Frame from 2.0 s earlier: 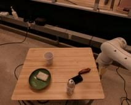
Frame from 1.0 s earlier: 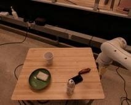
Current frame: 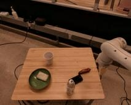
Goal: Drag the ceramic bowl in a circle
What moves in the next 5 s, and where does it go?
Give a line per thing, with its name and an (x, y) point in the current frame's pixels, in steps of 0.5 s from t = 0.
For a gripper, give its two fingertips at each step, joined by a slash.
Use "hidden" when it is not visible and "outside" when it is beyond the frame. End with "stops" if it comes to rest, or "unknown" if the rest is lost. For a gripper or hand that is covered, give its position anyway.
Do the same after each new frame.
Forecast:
robot's right gripper: (101, 75)/(97, 63) (100, 74)/(96, 62) (85, 66)/(80, 57) (72, 66)/(64, 59) (70, 69)/(60, 63) (70, 68)/(59, 63) (67, 68)/(56, 66) (66, 67)/(54, 67) (57, 69)/(47, 73) (54, 70)/(45, 76) (56, 72)/(49, 76)

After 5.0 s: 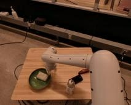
green ceramic bowl: (40, 79) (46, 76) (55, 73) (66, 70) (69, 65) (65, 63) (57, 67) (54, 72) (63, 73) (69, 67) (64, 62)
white sponge: (43, 76) (48, 74) (56, 72) (67, 69) (69, 64) (66, 63) (57, 67) (54, 71) (62, 73) (68, 67) (65, 61)
translucent plastic cup: (49, 58) (49, 58) (49, 58) (49, 58) (49, 58) (47, 58) (42, 59) (40, 59) stops
robot's right gripper: (56, 72)/(49, 76) (60, 72)/(53, 75) (67, 74)/(64, 74) (77, 74)/(74, 74) (79, 69)/(77, 69) (73, 64)/(71, 63) (63, 68)/(60, 68) (65, 75)/(63, 75) (74, 78)/(72, 78) (81, 70)/(78, 69) (77, 64)/(74, 63)

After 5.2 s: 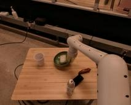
green ceramic bowl: (63, 59) (57, 67) (51, 74) (55, 74) (65, 69) (67, 65) (57, 62) (47, 67) (46, 75) (57, 73) (67, 68)
white sponge: (63, 59) (57, 67) (51, 74) (54, 74) (64, 69) (67, 64) (57, 62) (47, 67) (45, 75) (56, 73) (67, 68)
translucent plastic cup: (40, 59) (38, 59) (37, 59) (36, 59) (36, 59) (36, 59) (36, 59) (35, 59) stops
robot's right gripper: (71, 63)/(69, 62) (61, 66)/(58, 66) (59, 73)/(56, 73) (66, 79)/(63, 80) (76, 77)/(74, 76) (79, 68)/(77, 66) (65, 63)/(63, 62) (55, 67)/(53, 67) (56, 74)/(54, 74) (67, 77)/(64, 77) (79, 72)/(76, 71)

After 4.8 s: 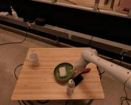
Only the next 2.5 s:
green ceramic bowl: (64, 72) (68, 64) (61, 60) (54, 64) (54, 72) (54, 79)
white sponge: (63, 72) (67, 64) (60, 61) (53, 64) (53, 72) (52, 80)
robot's right gripper: (75, 75)/(73, 74) (80, 67)/(77, 66) (70, 63)/(68, 62) (59, 66)/(56, 66) (56, 71)/(53, 71) (63, 79)/(61, 79)

